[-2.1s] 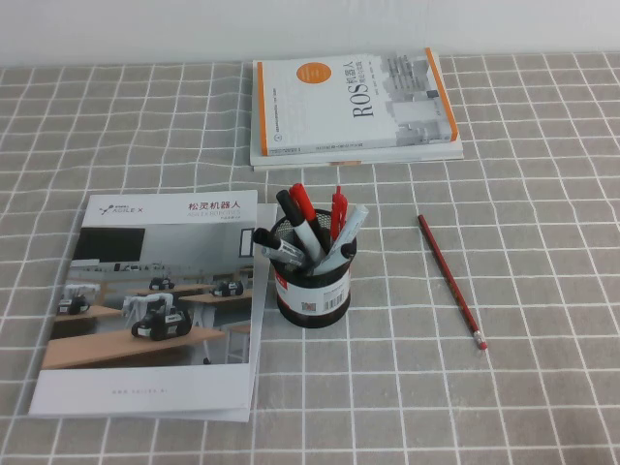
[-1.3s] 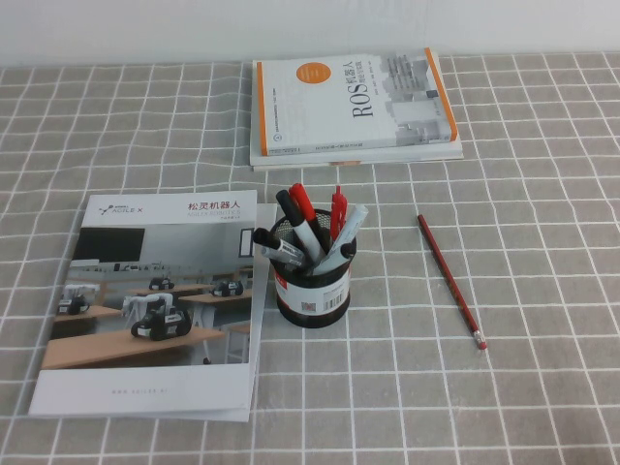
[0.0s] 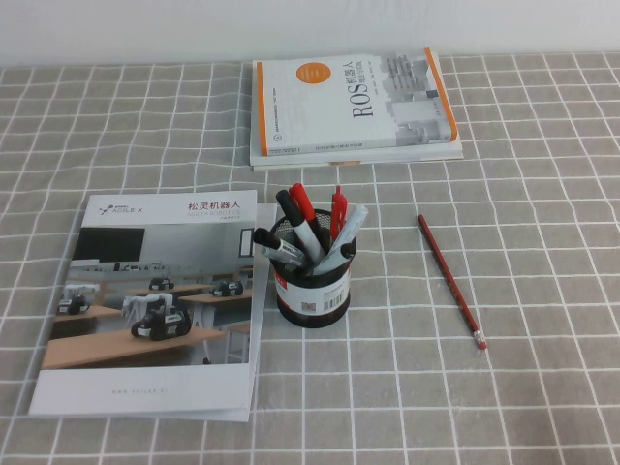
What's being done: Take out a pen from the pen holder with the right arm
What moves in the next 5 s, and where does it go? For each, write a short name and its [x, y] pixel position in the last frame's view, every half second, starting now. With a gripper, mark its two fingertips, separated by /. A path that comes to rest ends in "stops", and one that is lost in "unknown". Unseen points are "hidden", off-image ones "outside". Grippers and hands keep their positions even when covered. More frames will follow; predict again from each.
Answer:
robot's right gripper: outside outside outside [467, 247]/[467, 247] [386, 251]/[388, 250] [366, 249]/[403, 227] [351, 279]/[390, 255] [337, 266]/[375, 248] [343, 260]/[378, 245] [334, 250]/[360, 240] [330, 248]/[362, 235]

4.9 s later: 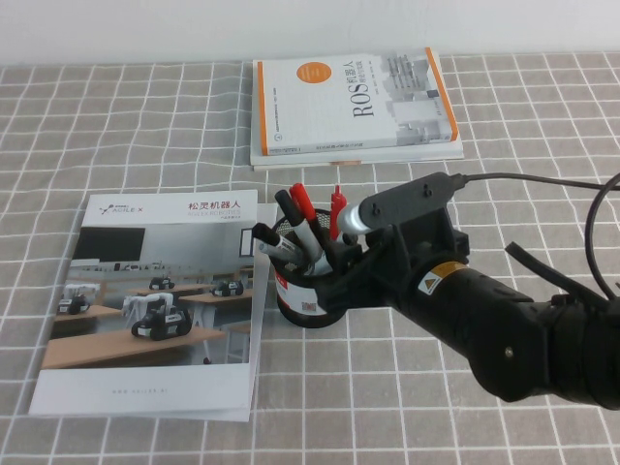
white marker with black cap: [321, 266] [319, 265] [319, 264] [319, 262] [321, 259] [320, 261] [320, 262] [321, 262] [329, 260] stops
robot's right gripper: [330, 249]/[362, 237] [321, 238]/[350, 228] [324, 233]/[349, 224] [328, 229]/[346, 223] [323, 228]/[351, 219] [316, 233]/[354, 221] [322, 237]/[350, 228] [320, 238]/[343, 229] [353, 216]/[389, 209] [349, 179]/[386, 177] [343, 203]/[377, 202]

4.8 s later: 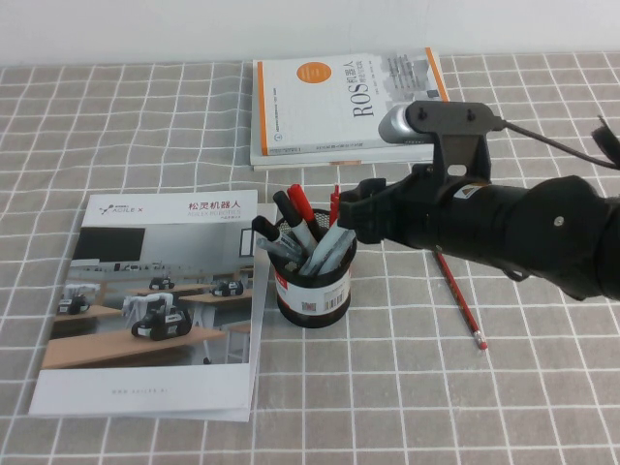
white marker with black cap: [332, 257] [331, 259] [329, 261] [327, 264] [327, 263] [327, 263] [328, 261] [328, 261] [329, 262] [329, 258] [357, 236]
robot's right gripper: [345, 204]/[379, 203] [333, 212]/[367, 212] [288, 216]/[321, 212] [336, 255]/[366, 239] [335, 239]/[370, 239] [327, 256]/[360, 259] [325, 246]/[354, 249] [328, 246]/[352, 248] [334, 247]/[350, 249] [339, 247]/[349, 248] [357, 220]/[369, 219]

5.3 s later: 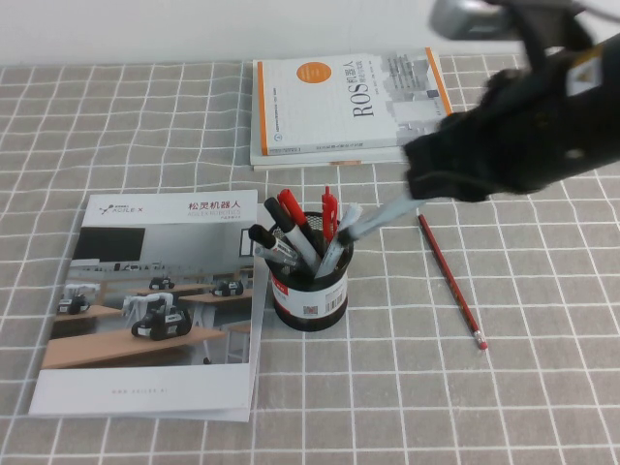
white marker with black cap: [385, 216] [452, 217] [458, 208] [452, 203] [445, 220] [439, 242] [433, 264] [425, 258] [420, 260] [413, 260] [409, 271]
robot's right gripper: [418, 182]/[431, 181] [500, 182]/[514, 180] [488, 203]/[500, 199] [489, 227]/[500, 221] [537, 236]/[550, 232] [494, 264]/[506, 260] [449, 288]/[460, 283] [434, 270]/[445, 266] [431, 278]/[441, 274] [423, 282]/[433, 278] [413, 287]/[444, 276]

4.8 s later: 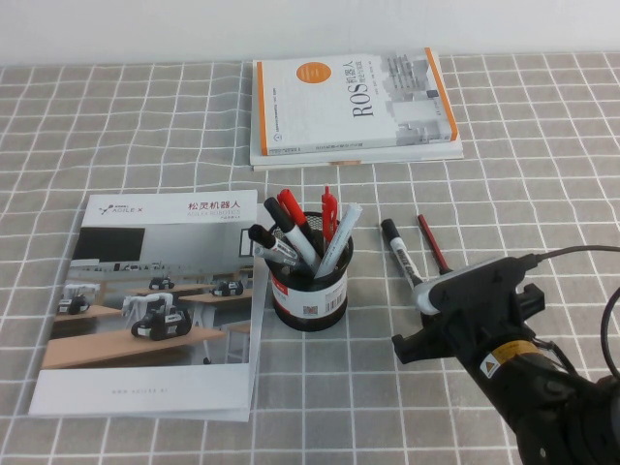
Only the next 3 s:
robot's right gripper: [418, 284]/[439, 277] [411, 272]/[437, 261] [473, 242]/[473, 242] [514, 255]/[514, 255] [570, 228]/[570, 228] outside outside

